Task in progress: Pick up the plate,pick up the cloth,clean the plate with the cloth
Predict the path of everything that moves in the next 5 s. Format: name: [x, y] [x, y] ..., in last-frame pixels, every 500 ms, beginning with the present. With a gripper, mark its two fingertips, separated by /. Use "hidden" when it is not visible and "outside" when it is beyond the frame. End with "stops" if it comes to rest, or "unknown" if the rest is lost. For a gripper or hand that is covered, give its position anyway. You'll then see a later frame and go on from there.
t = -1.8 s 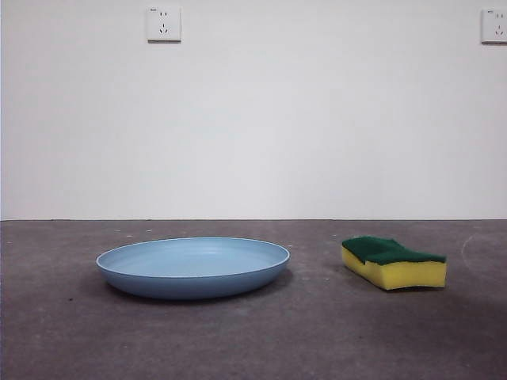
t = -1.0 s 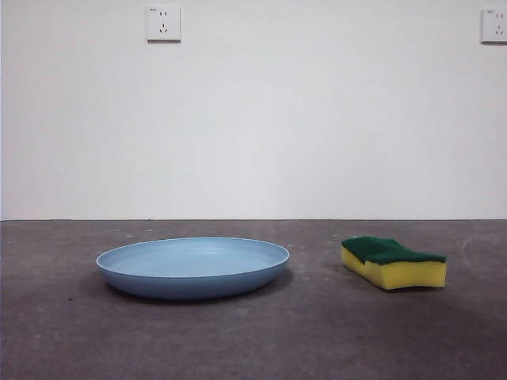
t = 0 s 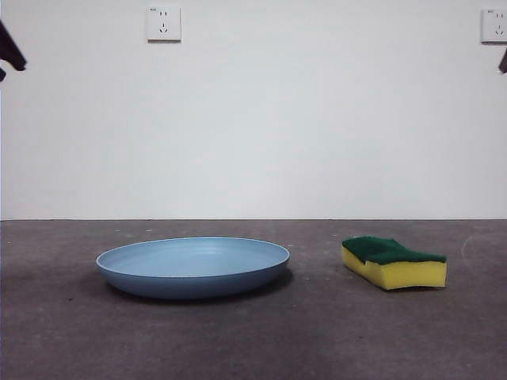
blue plate: [193, 267] [193, 267] [193, 267] [192, 267] [178, 230] [162, 188] [159, 186] [159, 185] [188, 179] [256, 170] [281, 169]
yellow and green sponge: [393, 263] [393, 263] [393, 263] [393, 263] [393, 263] [393, 263] [395, 263] [393, 263] [354, 179] [297, 110] [242, 144]
left gripper: [2, 78]/[23, 68] [54, 162]/[99, 143] [79, 238]/[134, 224] [98, 266]/[130, 264] [103, 212]/[116, 215] [96, 148]/[103, 154] [93, 145]/[100, 151] [93, 145]/[101, 150] [118, 144]/[126, 148] [174, 140]/[182, 143] [195, 139]/[203, 141]
right gripper: [501, 72]/[505, 89] [481, 63]/[505, 81] [474, 59]/[505, 78] [474, 59]/[505, 78] [435, 93]/[487, 111] [384, 161]/[456, 174] [365, 251]/[430, 249] [373, 272]/[411, 264] [343, 198]/[359, 189] [285, 129]/[300, 122] [228, 165]/[246, 155]

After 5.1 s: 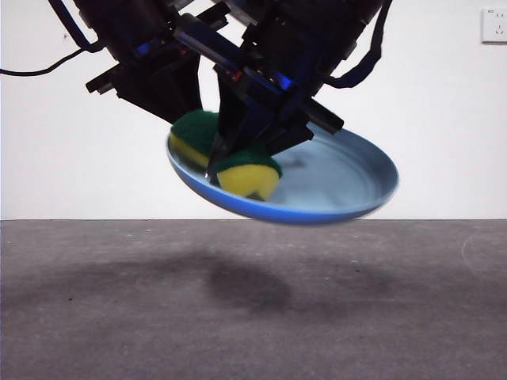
blue plate: [282, 169] [263, 181] [269, 162] [261, 163] [242, 182] [247, 168] [217, 181] [198, 246] [184, 263] [180, 266] [180, 266]
yellow and green sponge: [226, 155] [334, 185] [254, 154] [245, 155] [313, 180] [243, 140] [247, 153] [284, 81] [327, 75] [344, 85] [375, 136]
left gripper: [196, 139]/[204, 141] [180, 143]/[188, 146] [184, 136]/[192, 139] [178, 137]/[186, 140] [160, 147]/[168, 151] [165, 143]/[173, 147] [146, 147]/[153, 151] [134, 220]/[142, 225] [121, 247]/[128, 251] [92, 231]/[132, 235] [91, 98]/[154, 92]
right gripper: [211, 177]/[229, 166] [326, 205]/[340, 195] [241, 174]/[258, 164] [234, 177]/[250, 167] [306, 201]/[320, 191] [230, 160]/[247, 151] [234, 174]/[251, 163] [272, 106]/[288, 95] [313, 100]/[329, 87] [330, 109]/[346, 97] [364, 156]/[379, 146]

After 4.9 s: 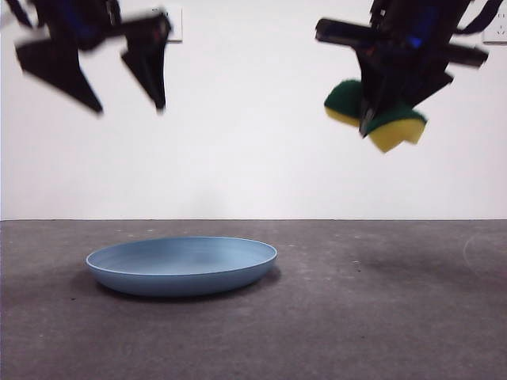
yellow and green sponge: [375, 115] [375, 219] [369, 259] [382, 261] stops
left gripper: [101, 112]/[162, 109] [54, 40]/[126, 27] [2, 28]/[29, 16] [0, 30]/[21, 17] [0, 34]/[68, 42] [33, 24]/[69, 30] [41, 62]/[56, 64] [39, 95]/[45, 95] outside outside outside
right gripper: [364, 136]/[379, 125] [367, 235]/[381, 227] [359, 276]/[375, 266] [343, 275]/[401, 261] [344, 209]/[401, 209] [389, 80]/[398, 81] [441, 75]/[446, 78] [465, 77]/[469, 80] stops

